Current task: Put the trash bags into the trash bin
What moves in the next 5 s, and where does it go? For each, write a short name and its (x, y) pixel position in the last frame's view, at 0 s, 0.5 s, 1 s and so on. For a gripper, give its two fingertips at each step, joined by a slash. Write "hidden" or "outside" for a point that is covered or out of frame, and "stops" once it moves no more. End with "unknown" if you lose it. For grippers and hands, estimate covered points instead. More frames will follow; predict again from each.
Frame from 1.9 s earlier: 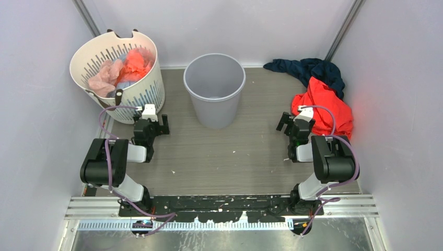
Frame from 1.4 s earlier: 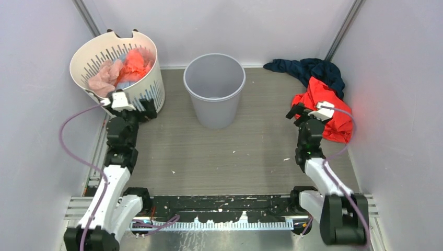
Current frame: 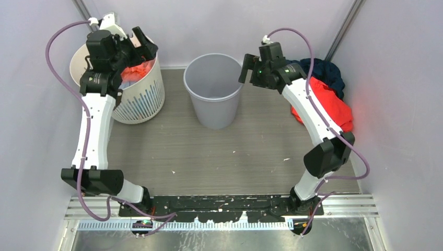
red plastic trash bag: (136, 66) (136, 66) (136, 66) (136, 66) (136, 66) (136, 66) (139, 66) (145, 65) (149, 64) (149, 62) (145, 54)
gray trash bin: (215, 89) (215, 90) (221, 108) (231, 121) (228, 118) stops
white laundry basket with clothes: (119, 76) (119, 76) (119, 76) (119, 76) (119, 76) (119, 76) (120, 76) (124, 76) (129, 77) (133, 78) (136, 79)
robot's left gripper: (136, 52)/(156, 46) (168, 97)/(186, 96) (166, 117)/(185, 118) (167, 119)/(186, 120) (165, 108)/(187, 108) (124, 54)/(145, 42) (126, 69)/(142, 57) (132, 68)/(150, 58) (142, 78)/(156, 68) (152, 77)/(152, 77) (139, 55)/(139, 55)
robot's right gripper: (240, 80)/(260, 84) (236, 87)/(248, 88) (250, 98)/(253, 98) (261, 113)/(263, 114) (251, 110)/(273, 113) (269, 125)/(291, 129) (264, 136)/(284, 139) (256, 141)/(276, 143) (252, 144)/(271, 146) stops

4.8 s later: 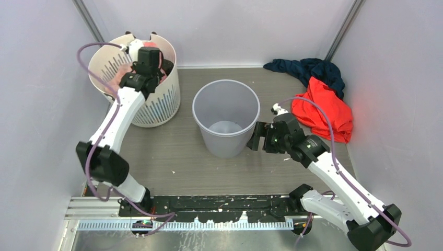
red plastic trash bag: (150, 61) (138, 42) (161, 90) (177, 112) (189, 89) (184, 92) (179, 89) (195, 84) (198, 89) (205, 95) (216, 100)
robot's left gripper: (152, 74)/(152, 74) (135, 44)/(135, 44) (165, 105)/(165, 106) (174, 128)/(173, 129) (187, 105)/(187, 106) (185, 103)/(185, 102) (182, 100)/(183, 100) (192, 92)/(192, 92) (197, 102)/(196, 101) (201, 108)/(200, 108) (181, 105)/(186, 105)
robot's right gripper: (248, 145)/(266, 147) (252, 140)/(271, 141) (265, 140)/(273, 136) (253, 108)/(255, 110) (246, 106)/(250, 108) (242, 120)/(248, 121) (240, 124)/(246, 125) (226, 103)/(231, 106) (213, 81)/(217, 88) (204, 85)/(204, 85) (228, 87)/(228, 87)

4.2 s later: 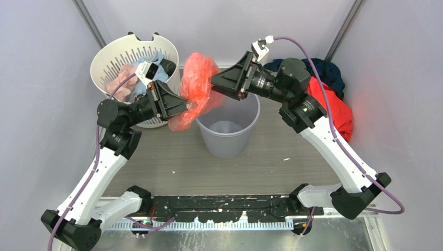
red plastic trash bag: (197, 91) (209, 97) (220, 102) (227, 106) (232, 110) (237, 114) (237, 117) (233, 118) (202, 109) (199, 104) (194, 101)
white laundry basket with clothes: (137, 80) (137, 80) (137, 80) (136, 77) (132, 71) (129, 64) (125, 60) stops
robot's left gripper: (198, 104)/(197, 103) (203, 110)/(202, 109) (175, 106)/(182, 107) (175, 137)/(180, 135) (172, 133)/(183, 128) (164, 123)/(174, 116) (163, 112)/(172, 105) (164, 110)/(172, 104) (176, 110)/(177, 111) (173, 114)/(165, 122) (173, 110)/(163, 118)
robot's right gripper: (208, 80)/(212, 87) (206, 85)/(206, 85) (233, 88)/(233, 88) (238, 95)/(238, 95) (241, 98)/(241, 98) (246, 102)/(246, 102) (246, 106)/(246, 106) (243, 107)/(243, 107) (220, 94)/(220, 94) (216, 82)/(216, 82) (210, 80)/(210, 80)

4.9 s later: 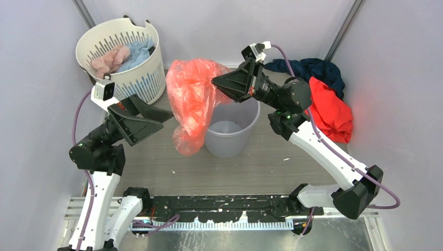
red plastic trash bag: (195, 101) (190, 104) (185, 107) (180, 107) (175, 88) (166, 68) (152, 73) (148, 84) (157, 86) (167, 88) (176, 89)
robot's left gripper: (173, 111)/(163, 119) (176, 103)/(168, 108) (177, 102)/(177, 103) (162, 100)/(162, 101) (162, 70)/(162, 70) (152, 53)/(152, 52) (140, 56)/(140, 56) (127, 71)/(127, 70) (132, 77)/(132, 76) (135, 85)/(135, 84) (151, 68)/(151, 67)
robot's right gripper: (211, 80)/(211, 80) (203, 84)/(203, 84) (201, 87)/(201, 87) (219, 94)/(219, 95) (223, 103)/(224, 105) (224, 105)/(227, 105) (176, 135)/(181, 131) (140, 132)/(148, 126) (153, 95)/(161, 91) (169, 63)/(176, 60) (201, 97)/(209, 93)

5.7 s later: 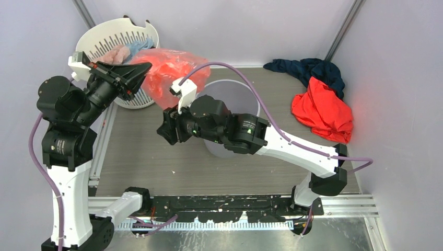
red plastic trash bag: (172, 76) (176, 83) (180, 90) (190, 80) (197, 84) (212, 109) (198, 122) (191, 120) (192, 119) (194, 120) (193, 117)
robot's left gripper: (151, 63)/(151, 63) (150, 66)/(150, 66) (154, 69)/(154, 69) (156, 69)/(155, 69) (160, 73)/(160, 72) (166, 74)/(164, 66) (167, 82)/(164, 77) (164, 98)/(165, 96) (164, 109)/(166, 108) (170, 101)/(171, 99) (163, 91)/(163, 91)
robot's right gripper: (158, 130)/(168, 123) (157, 109)/(170, 101) (170, 100)/(170, 100) (196, 99)/(196, 99) (213, 102)/(213, 102) (213, 96)/(214, 96) (203, 89)/(203, 88) (195, 89)/(195, 88) (196, 87)/(197, 87) (196, 86)/(197, 86) (202, 87)/(202, 86)

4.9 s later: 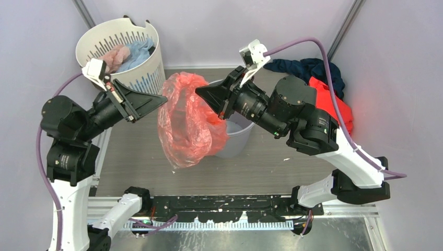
red plastic trash bag: (191, 120) (203, 109) (247, 109) (250, 118) (212, 115) (200, 110) (206, 101) (206, 86) (187, 69) (190, 66) (194, 61)
robot's left gripper: (167, 96)/(167, 95) (157, 89)/(157, 89) (159, 83)/(159, 83) (172, 92)/(173, 91) (176, 102)/(179, 99) (179, 108)/(179, 108) (172, 97)/(172, 97) (171, 62)/(172, 62) (174, 30)/(174, 29) (165, 17)/(165, 16) (163, 9)/(163, 9)
robot's right gripper: (197, 88)/(197, 88) (236, 80)/(236, 79) (262, 81)/(262, 81) (248, 78)/(249, 78) (216, 81)/(217, 81) (210, 80)/(210, 80) (248, 84)/(248, 84) (258, 87)/(261, 86) (218, 102)/(229, 96) (233, 110)/(241, 105) (207, 123)/(216, 120)

